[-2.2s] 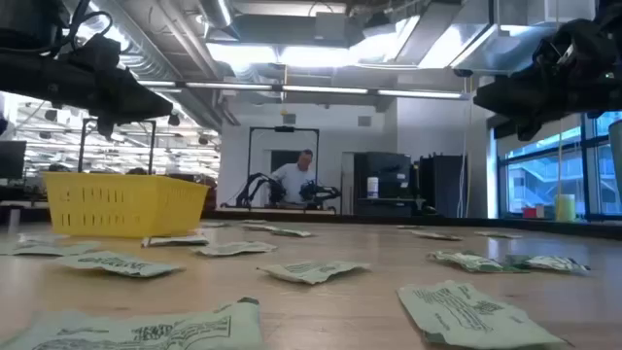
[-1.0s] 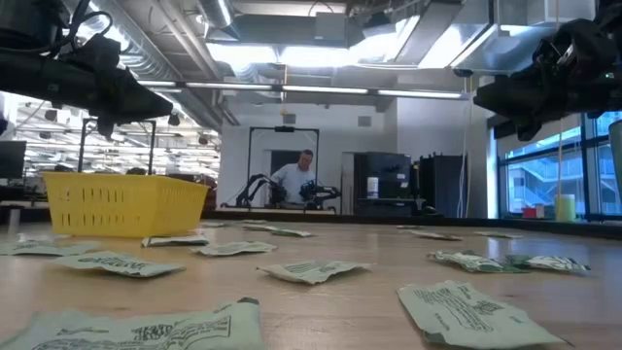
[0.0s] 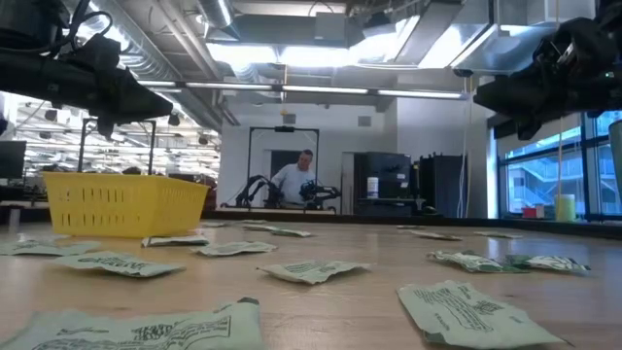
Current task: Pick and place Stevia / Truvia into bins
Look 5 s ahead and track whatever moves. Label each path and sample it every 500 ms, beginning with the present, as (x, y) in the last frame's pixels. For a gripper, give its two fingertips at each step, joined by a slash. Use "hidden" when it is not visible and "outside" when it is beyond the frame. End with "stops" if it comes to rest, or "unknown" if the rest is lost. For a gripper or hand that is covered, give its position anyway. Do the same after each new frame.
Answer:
green stevia packet: (212, 225) (212, 225) (212, 225) (212, 225) (212, 225) (212, 225) (212, 225) (212, 225) (211, 224) (209, 222) (204, 196)
robot's left gripper: (172, 112)/(173, 108) (172, 112)/(173, 108) (172, 112)/(173, 108) (176, 109)/(176, 105) (203, 127)/(205, 124) (214, 184)/(218, 183) (213, 215)/(217, 213) (221, 224)/(225, 224) (219, 223)/(226, 224) (213, 228)/(216, 228) (215, 211)/(215, 211)
robot's right gripper: (475, 91)/(472, 98) (475, 92)/(472, 98) (475, 102)/(472, 109) (472, 110)/(471, 116) stops

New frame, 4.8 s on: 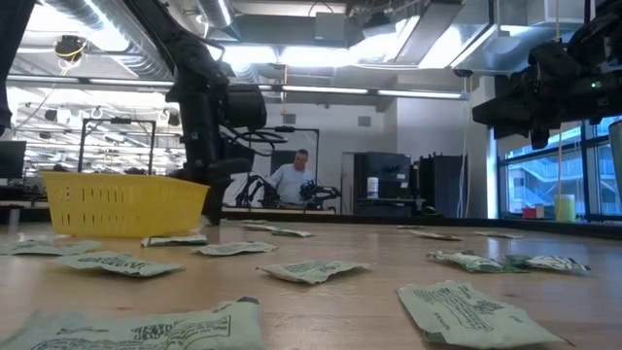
green stevia packet: (206, 222) (202, 157) (186, 124) (159, 163) hidden hidden hidden hidden hidden hidden hidden
green stevia packet: (176, 241) (176, 241) (176, 241) (176, 241) (176, 241) (176, 241) (176, 241) (176, 241) (178, 241) (183, 238) (209, 152)
robot's left gripper: (214, 223)/(214, 223) (217, 168)/(217, 168) (182, 129)/(182, 129) (160, 181)/(162, 180) (154, 192)/(161, 191) (266, 111)/(268, 98) (248, 138)/(247, 129) (221, 203)/(214, 203) (198, 240)/(190, 242) (198, 242)/(197, 242) (229, 154)/(229, 153)

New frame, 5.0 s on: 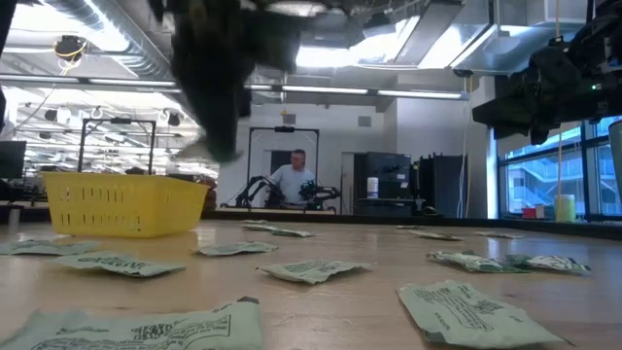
green stevia packet: (209, 152) (182, 99) hidden hidden hidden hidden hidden hidden hidden hidden hidden
green stevia packet: (45, 248) (45, 248) (45, 248) (45, 248) (45, 248) (45, 248) (45, 248) (43, 248) (47, 198) (120, 129) hidden
robot's left gripper: (229, 154)/(229, 153) (193, 104)/(193, 104) (155, 174)/(155, 175) (160, 188)/(161, 188) (170, 170)/(174, 170) (190, 116)/(184, 106) (107, 191)/(92, 187) (61, 269)/(44, 273) (46, 252)/(46, 252) (181, 102)/(181, 102) (171, 150)/(171, 150)

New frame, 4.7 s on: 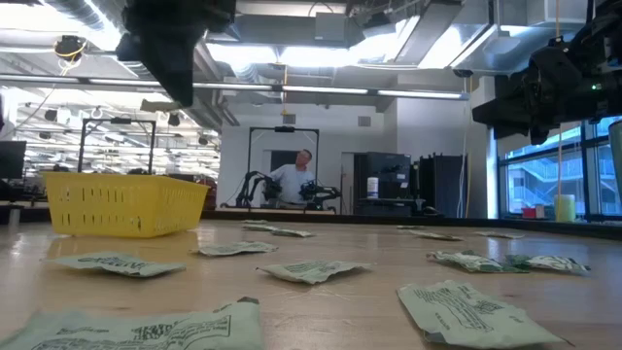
green stevia packet: (234, 249) (234, 249) (234, 249) (234, 249) (234, 249) (234, 249) (231, 249) (210, 249) (219, 110) (159, 157) hidden
robot's left gripper: (186, 108)/(186, 108) (158, 174)/(159, 174) (160, 194)/(162, 194) (243, 147)/(248, 140) (274, 151)/(273, 145) (255, 222)/(250, 222) (228, 255)/(224, 257) (223, 252)/(223, 252) (225, 114)/(225, 114) (155, 160)/(155, 160) (146, 190)/(146, 190)

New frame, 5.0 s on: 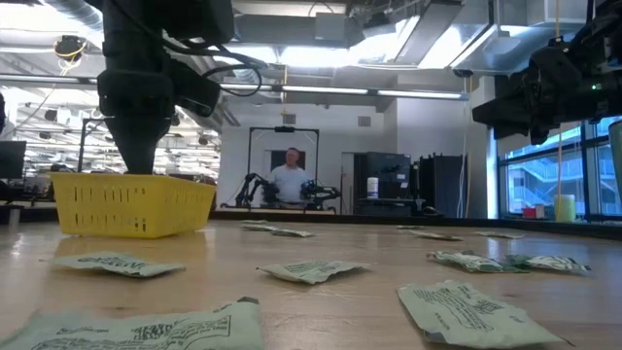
yellow plastic basket: (133, 204) (133, 204) (133, 204) (133, 204) (133, 204) (133, 204) (133, 204) (133, 204) (133, 204) (137, 204) (147, 205)
robot's left gripper: (146, 190)/(146, 190) (154, 175)/(154, 174) (100, 124)/(101, 118) outside outside outside outside (150, 136)/(150, 136) (176, 185)/(176, 185) (172, 199)/(175, 200) (229, 141)/(232, 136)

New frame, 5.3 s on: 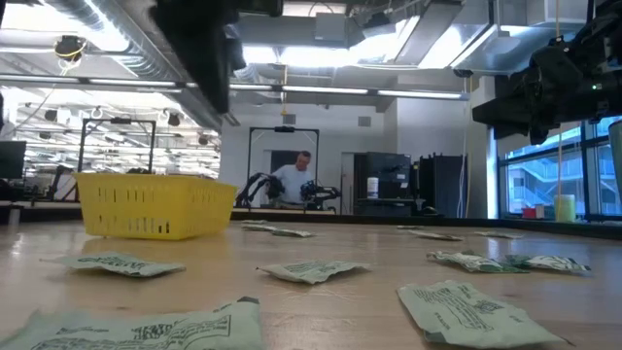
green stevia packet: (117, 263) (117, 263) (121, 263) (133, 257) (190, 131) (197, 121) (161, 175) hidden hidden hidden hidden
robot's left gripper: (222, 113)/(217, 106) (125, 235)/(105, 236) (123, 272)/(107, 275) (114, 275)/(113, 275) (181, 116)/(181, 116) (191, 128)/(191, 127) (150, 183)/(150, 184) (159, 174)/(161, 174) (229, 131)/(231, 127) (261, 166)/(260, 165) (263, 217)/(262, 217)

